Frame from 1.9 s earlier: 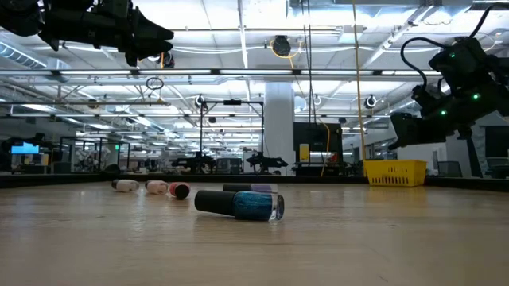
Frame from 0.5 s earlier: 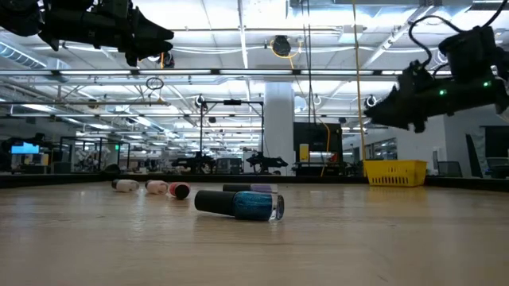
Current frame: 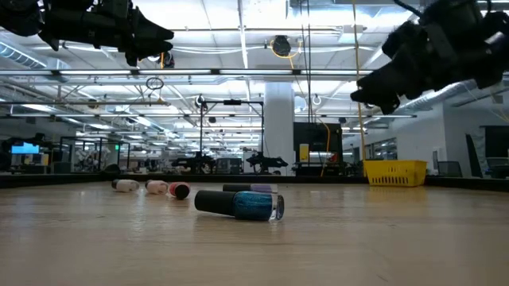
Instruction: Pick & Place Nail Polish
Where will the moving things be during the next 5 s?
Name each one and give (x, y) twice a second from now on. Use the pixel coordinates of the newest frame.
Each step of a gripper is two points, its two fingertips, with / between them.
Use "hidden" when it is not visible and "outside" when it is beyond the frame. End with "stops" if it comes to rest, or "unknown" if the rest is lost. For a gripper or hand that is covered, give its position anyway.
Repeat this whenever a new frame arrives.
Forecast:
robot's left gripper: (174, 45)/(174, 35) (174, 45)/(174, 35) (174, 45)/(174, 35) (174, 45)/(175, 35) (174, 45)/(175, 35) (174, 45)/(175, 35) (174, 43)/(174, 27) (179, 28)/(178, 11) (228, 76)/(221, 66) (256, 158)/(249, 157) (247, 166)/(231, 166)
robot's right gripper: (359, 86)/(352, 99) (298, 127)/(294, 130) (276, 156)/(264, 161) (267, 170)/(258, 170) (269, 170)/(259, 169) (337, 91)/(327, 98) (379, 32)/(371, 39) (395, 23)/(387, 29) (390, 27)/(383, 33) (388, 30)/(381, 35) (388, 32)/(381, 37)

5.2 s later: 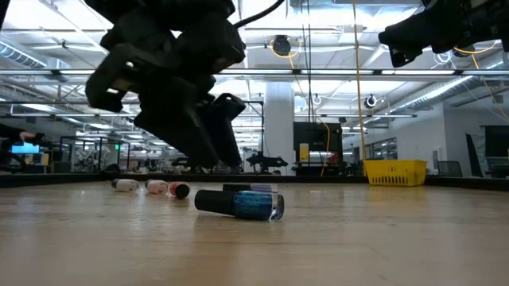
blue glitter nail polish bottle: (240, 205) (240, 205) (242, 205) (287, 202) (308, 201) (308, 202) (307, 201) (294, 200) (276, 200) (273, 200) (272, 200)
robot's left gripper: (236, 165)/(214, 165) (214, 176)/(178, 176) (229, 198)/(190, 203) (259, 181)/(256, 183) (289, 153)/(284, 156) (321, 134)/(308, 138) (324, 163)/(326, 163) (308, 188)/(308, 195) (294, 194)/(296, 199) (255, 182)/(242, 186) (269, 174)/(251, 180)
robot's right gripper: (388, 32)/(381, 37) (388, 31)/(381, 36) (387, 32)/(381, 38) (387, 33)/(380, 39) (386, 39)/(380, 46) (387, 42)/(381, 49) (387, 42)/(381, 49) (387, 43)/(381, 50) stops

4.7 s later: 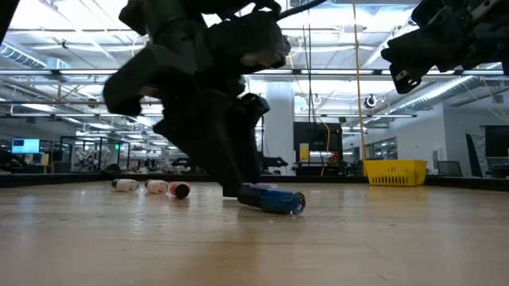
blue glitter nail polish bottle: (272, 200) (272, 200) (270, 201) (291, 177) (304, 126) (315, 68) (270, 51) (204, 60) (200, 68) (218, 69) (235, 70)
robot's left gripper: (257, 180)/(238, 186) (274, 177)/(256, 182) (266, 203)/(250, 209) (264, 199)/(262, 200) (300, 113)/(300, 113) (341, 13)/(342, 10) (243, 70)/(243, 68) (205, 66)/(206, 64) (202, 71)/(202, 67) (211, 86)/(211, 81) (233, 77)/(231, 71)
robot's right gripper: (390, 45)/(384, 53) (390, 45)/(384, 52) (390, 45)/(384, 52) (390, 45)/(384, 52) (390, 46)/(384, 53) (390, 45)/(383, 52) (388, 55)/(382, 61) (362, 68)/(358, 72) (333, 68)/(332, 68) (292, 80)/(290, 80) (262, 71)/(254, 74)

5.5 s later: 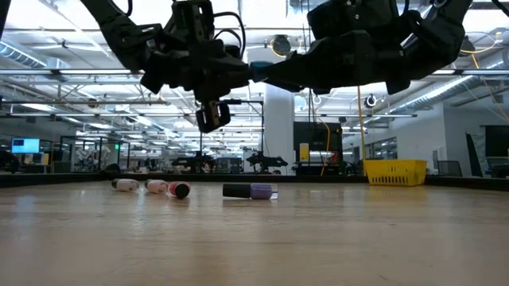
blue glitter nail polish bottle: (252, 71) (253, 73) (257, 78) (276, 82) (305, 75) (323, 65) (338, 48) (352, 38) (360, 41) hidden hidden
robot's left gripper: (246, 76)/(245, 70) (248, 78)/(247, 73) (252, 82)/(249, 71) (241, 87)/(234, 70) (220, 67)/(218, 58) (183, 76)/(185, 69) (157, 47)/(158, 41) stops
robot's right gripper: (264, 70)/(254, 74) (261, 70)/(256, 71) (261, 74)/(257, 74) (277, 68)/(274, 71) (315, 67)/(313, 71) (331, 53)/(329, 58) (345, 46)/(343, 53) (353, 31)/(350, 38) (383, 38)/(376, 38) outside outside

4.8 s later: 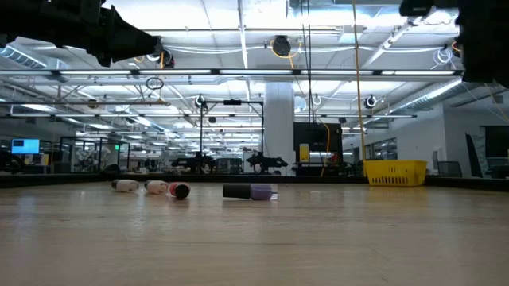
blue glitter nail polish bottle: hidden hidden hidden hidden (351, 103) (375, 127) (395, 138) hidden hidden hidden hidden
robot's left gripper: (157, 47)/(159, 41) (157, 47)/(159, 40) (157, 47)/(159, 40) (157, 47)/(159, 40) (157, 47)/(159, 40) (157, 47)/(159, 40) (157, 47)/(159, 40) (157, 47)/(159, 40) (158, 43)/(159, 34) (159, 53)/(161, 44) (142, 152)/(135, 154)
robot's right gripper: outside outside outside outside (358, 44)/(356, 48) (379, 132)/(383, 132) (403, 136)/(407, 135) (391, 136)/(405, 134) (354, 89)/(354, 102) stops

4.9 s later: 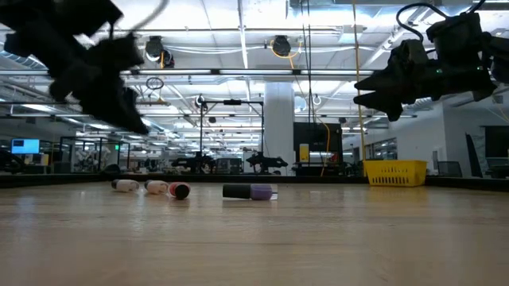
pale pink nail polish bottle: (126, 185) (127, 185) (129, 186) (142, 186) (155, 187) (154, 186) (154, 186) (169, 148) (196, 85) (222, 22) (276, 28)
peach pink nail polish bottle: (157, 187) (157, 187) (157, 187) (163, 187) (169, 188) stops
robot's left gripper: (152, 133)/(146, 133) (124, 179)/(114, 183) (128, 190)/(117, 193) (145, 182)/(146, 179) (183, 157)/(186, 153) (177, 190)/(181, 189) (178, 191)/(180, 190) (176, 191)/(176, 191) (227, 64)/(227, 62) outside outside
robot's right gripper: (355, 86)/(353, 99) (355, 86)/(353, 99) (356, 88)/(353, 101) (356, 89)/(354, 101) (356, 88)/(354, 101) (355, 88)/(354, 100) (356, 88)/(354, 100) (356, 89)/(354, 101) (354, 85)/(352, 97) (343, 63)/(339, 75) (320, 52)/(315, 63)

